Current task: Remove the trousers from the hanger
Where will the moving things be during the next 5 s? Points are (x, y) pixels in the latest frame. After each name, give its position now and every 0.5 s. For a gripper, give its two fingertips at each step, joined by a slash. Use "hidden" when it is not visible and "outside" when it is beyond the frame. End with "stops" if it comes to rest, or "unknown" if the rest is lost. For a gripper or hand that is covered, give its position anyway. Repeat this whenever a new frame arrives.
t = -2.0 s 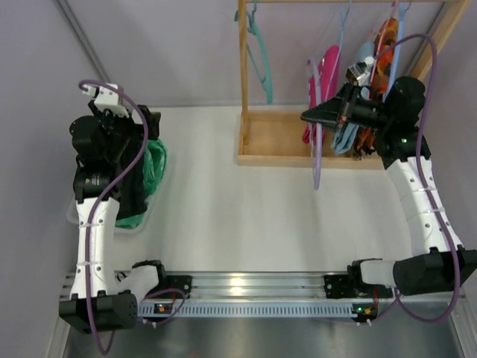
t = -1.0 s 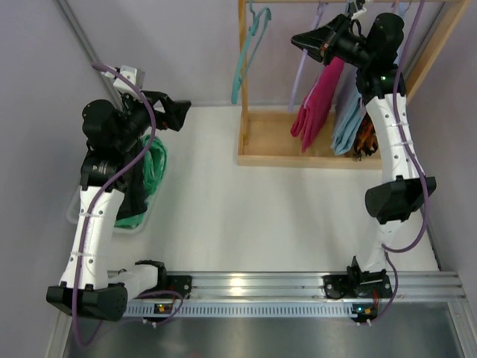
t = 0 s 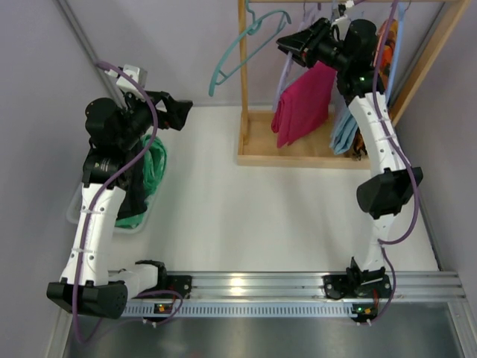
pink trousers: (306, 103) (316, 105) (311, 108) (308, 100) (317, 109) (300, 115) (303, 120) (306, 136) (307, 152) (310, 162) (310, 164)
thin blue wire hanger: (317, 54) (326, 56) (326, 54) (321, 53) (323, 60) (319, 61) (321, 58) (328, 73) (330, 87) (329, 97) (328, 102)
lavender hanger: (291, 57) (299, 59) (300, 58) (300, 58) (295, 54) (295, 54) (300, 58) stops
robot's left gripper: (163, 93)/(191, 102) (166, 93)/(194, 103) (169, 94)/(197, 105) (170, 94)/(198, 105) (170, 93)/(197, 104) (171, 96)/(198, 107) (172, 97)/(199, 108) (183, 100)/(208, 120) (242, 132)/(255, 162) (292, 146)/(306, 174) (297, 145)/(313, 169)
robot's right gripper: (276, 41)/(277, 46) (284, 47)/(287, 63) (308, 54)/(313, 71) (334, 56)/(345, 67) (318, 53)/(325, 60) (307, 53)/(307, 53) (308, 45)/(308, 45) (317, 56)/(317, 56) (316, 85)/(316, 85) (314, 97)/(314, 97) (314, 100)/(314, 100)

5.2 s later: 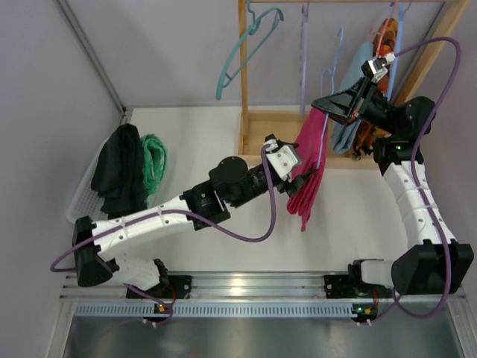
pink trousers: (309, 164) (309, 159) (309, 153) (310, 153) (312, 151) (311, 151) (304, 153) (293, 158) (289, 157) (264, 140) (223, 129)
thin blue wire hanger: (327, 103) (327, 104) (327, 104) (328, 104) (328, 106) (328, 109) (323, 116) (315, 124) (311, 136) (306, 144) (302, 149)
light blue trousers: (352, 100) (352, 100) (352, 100) (352, 100) (352, 100) (352, 100) (352, 99) (352, 96) (354, 89) stops
robot's left gripper: (298, 145)/(314, 170) (296, 141)/(312, 161) (294, 141)/(311, 163) (295, 141)/(312, 163) (299, 139)/(317, 160) (298, 132)/(316, 154) (307, 141)/(311, 145) (291, 137)/(292, 137) (282, 121)/(282, 121) (260, 93)/(260, 93) (204, 75)/(204, 75)
robot's right gripper: (314, 101)/(314, 101) (314, 102)/(314, 102) (314, 104)/(314, 104) (314, 104)/(314, 104) (314, 105)/(314, 105) (312, 107)/(312, 107) (311, 112)/(311, 112) (308, 124)/(308, 124) (306, 139)/(306, 139) (302, 155)/(302, 155) (301, 161)/(301, 161)

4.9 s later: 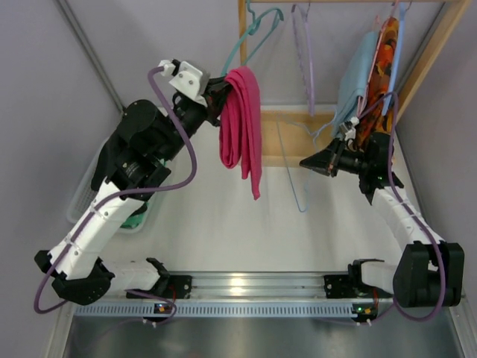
pink trousers: (241, 125) (174, 141) (113, 179) (111, 192) (121, 185) stops
thin blue wire hanger: (302, 149) (304, 149) (304, 148) (306, 143) (314, 124) (325, 100) (324, 130) (328, 146) (336, 143) (350, 84) (350, 60)
teal hanger: (250, 49) (243, 45) (254, 52) (254, 54) (257, 57) (264, 63) stops
light blue trousers: (356, 86) (354, 89) (354, 89) (354, 92) (358, 99) (367, 110) (368, 104) (375, 101) (378, 102) (376, 104) (374, 106)
orange patterned trousers: (380, 85) (380, 89) (379, 86) (379, 87) (381, 84) (387, 80) (403, 72) (399, 72) (396, 74) stops
robot's left gripper: (230, 78)/(231, 78) (150, 90)/(151, 91) (68, 139)/(69, 139) (48, 151)/(49, 150) (95, 128)/(106, 126) (90, 114)/(123, 108) (91, 115)/(124, 109) (91, 113)/(124, 107) stops
robot's right gripper: (301, 162)/(301, 162) (302, 162)/(302, 162) (302, 160)/(302, 160) (303, 154)/(303, 154) (309, 142)/(309, 142) (317, 107)/(317, 107) (315, 138)/(315, 138) (321, 155)/(321, 155) (326, 160)/(326, 160) (340, 92)/(340, 92) (342, 63)/(342, 63)

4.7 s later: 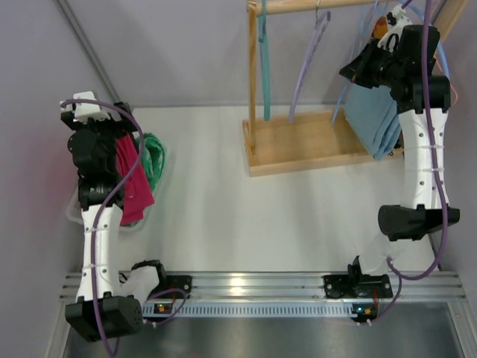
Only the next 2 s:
thin blue wire hanger: (352, 64) (349, 57) (351, 58) (342, 58) (357, 62)
robot's left gripper: (92, 109)/(126, 105) (91, 110)/(125, 105) (106, 112)/(139, 111) (136, 99)/(165, 102) (188, 115)/(213, 125)
robot's right gripper: (342, 72)/(342, 72) (339, 60)/(339, 60) (328, 70)/(336, 73) (333, 77)/(357, 83) (339, 133)/(363, 136)

